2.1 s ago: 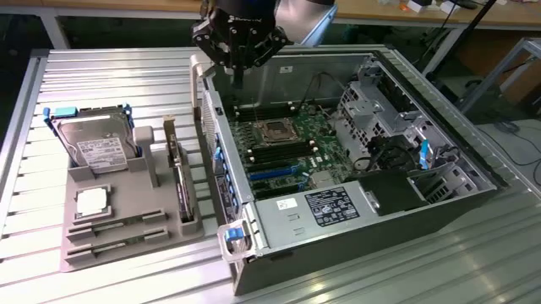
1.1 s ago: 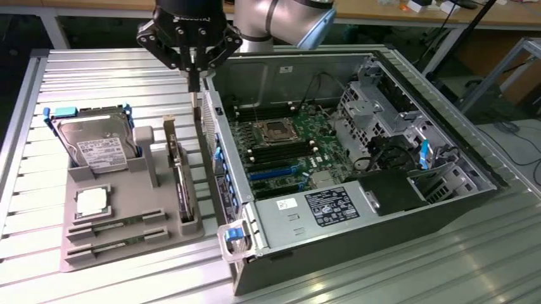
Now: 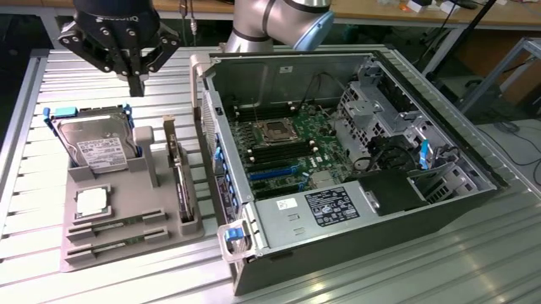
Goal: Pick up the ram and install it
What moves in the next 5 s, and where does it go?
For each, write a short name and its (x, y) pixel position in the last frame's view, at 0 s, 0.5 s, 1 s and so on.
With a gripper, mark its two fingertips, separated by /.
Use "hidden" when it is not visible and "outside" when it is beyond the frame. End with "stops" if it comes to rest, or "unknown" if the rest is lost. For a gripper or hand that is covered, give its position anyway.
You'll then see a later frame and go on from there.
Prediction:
gripper: (142, 91)/(142, 91) (123, 92)/(123, 92) (123, 92)/(123, 92) (123, 103)/(123, 103) (123, 136)/(122, 136) (123, 169)/(123, 170) (128, 185)/(117, 186) (130, 192)/(117, 194) (130, 195)/(118, 198) (131, 199)/(120, 204) (131, 203)/(121, 210)

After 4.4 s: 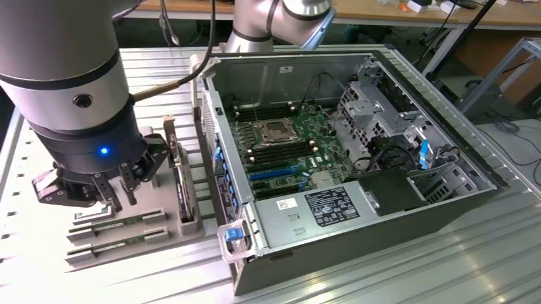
gripper: (131, 198)/(120, 204) (131, 203)/(121, 209) (131, 207)/(123, 215) (133, 209)/(123, 221) (133, 213)/(125, 226) (133, 217)/(127, 231) (133, 221)/(130, 235) (133, 224)/(133, 238) (133, 225)/(133, 239) (124, 228)/(124, 241) (123, 232)/(123, 245)

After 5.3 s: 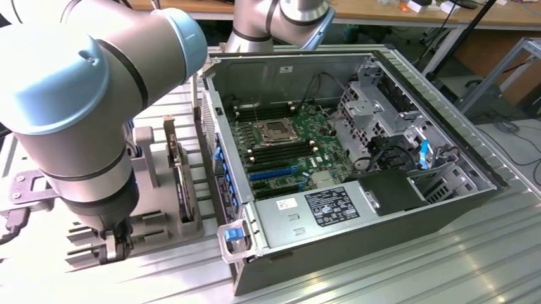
green RAM stick: (118, 244) (118, 244) (118, 244) (118, 244) (115, 239) (112, 234) (109, 229) (104, 224) (100, 216) (104, 200) (124, 188)
gripper: (124, 234)/(124, 247) (125, 235)/(125, 248) (126, 234)/(126, 247) (126, 235)/(126, 247) (126, 239)/(126, 242) (125, 237)/(125, 240) (119, 229)/(119, 231) (115, 221)/(115, 223) (110, 213)/(110, 215) (106, 200)/(106, 203) (132, 184)/(132, 186)

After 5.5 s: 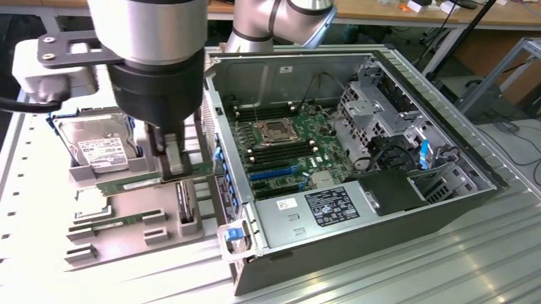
green RAM stick: (156, 179) (184, 170) (211, 161) (242, 149) (255, 138) (273, 127) (288, 117) (299, 111) (303, 108) stops
gripper: (167, 174)/(167, 177) (187, 168)/(188, 171) (223, 157)/(224, 159) (247, 145)/(248, 148) (258, 135)/(259, 137) (272, 125)/(274, 127) (293, 116)/(294, 118) (306, 109)/(308, 111) (309, 108)/(310, 110) (308, 105)/(309, 107) (305, 102)/(306, 103)

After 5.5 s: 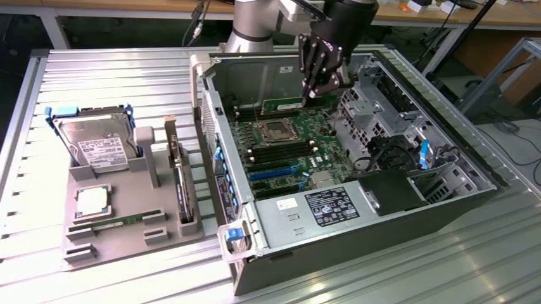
green RAM stick: (299, 104) (298, 106) (297, 109) (297, 112) (297, 117) (297, 123) (296, 127) (293, 128) (292, 132) (291, 136) (290, 139)
gripper: (305, 102)/(306, 103) (305, 103)/(306, 105) (303, 107)/(304, 109) (302, 112)/(303, 114) (311, 119)/(312, 121) (306, 125)/(307, 126) (300, 127)/(300, 129) (295, 126)/(296, 128) (295, 131)/(296, 132) (295, 137)/(296, 138) (293, 143)/(294, 144)

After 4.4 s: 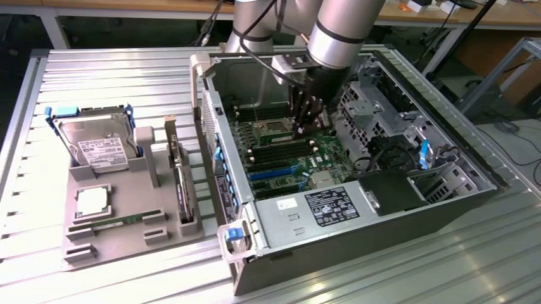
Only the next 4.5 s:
green RAM stick: (292, 136) (291, 138) (290, 140) (289, 143) (288, 145) (287, 148) stops
gripper: (295, 136)/(296, 137) (294, 142)/(294, 144) (292, 141)/(293, 143) (291, 144)/(291, 146) stops

